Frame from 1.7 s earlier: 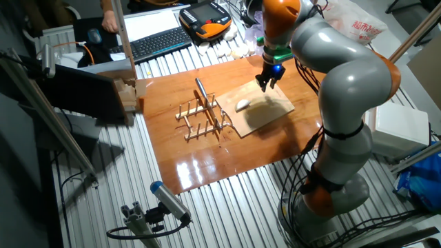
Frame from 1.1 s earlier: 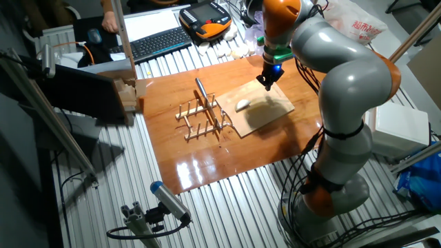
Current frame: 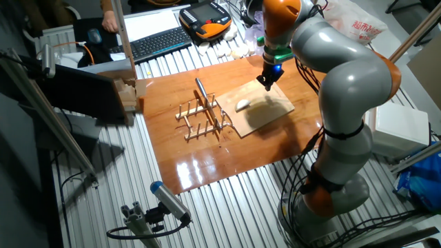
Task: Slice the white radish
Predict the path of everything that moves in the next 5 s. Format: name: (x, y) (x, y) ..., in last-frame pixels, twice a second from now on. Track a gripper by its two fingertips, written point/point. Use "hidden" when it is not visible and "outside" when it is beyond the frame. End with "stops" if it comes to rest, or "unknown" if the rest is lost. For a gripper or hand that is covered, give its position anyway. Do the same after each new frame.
gripper: (265, 90)/(265, 90) (265, 90)/(265, 90) (265, 90)/(265, 90) (264, 89)/(264, 89) (252, 82)/(252, 82) (239, 92)/(239, 92) (229, 97)/(229, 97) (219, 102)/(219, 102) (216, 103)/(216, 103) (213, 103)/(215, 102) (206, 102)/(212, 100)

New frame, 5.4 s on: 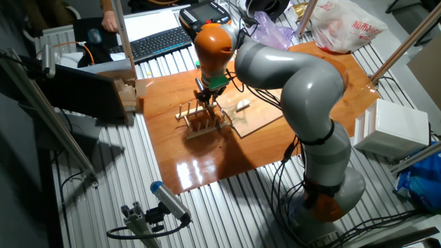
steel kitchen knife: (209, 110) (209, 110) (209, 110) (209, 110) (209, 110) (213, 106) (219, 101) (225, 98) (229, 97) (232, 97) (233, 97)
gripper: (206, 103)/(212, 101) (206, 106)/(211, 104) (206, 111)/(211, 109) (206, 110)/(209, 109) (207, 109)/(207, 109) (208, 106)/(208, 106) (214, 101)/(215, 101) (221, 97)/(221, 97) (227, 97)/(227, 97) stops

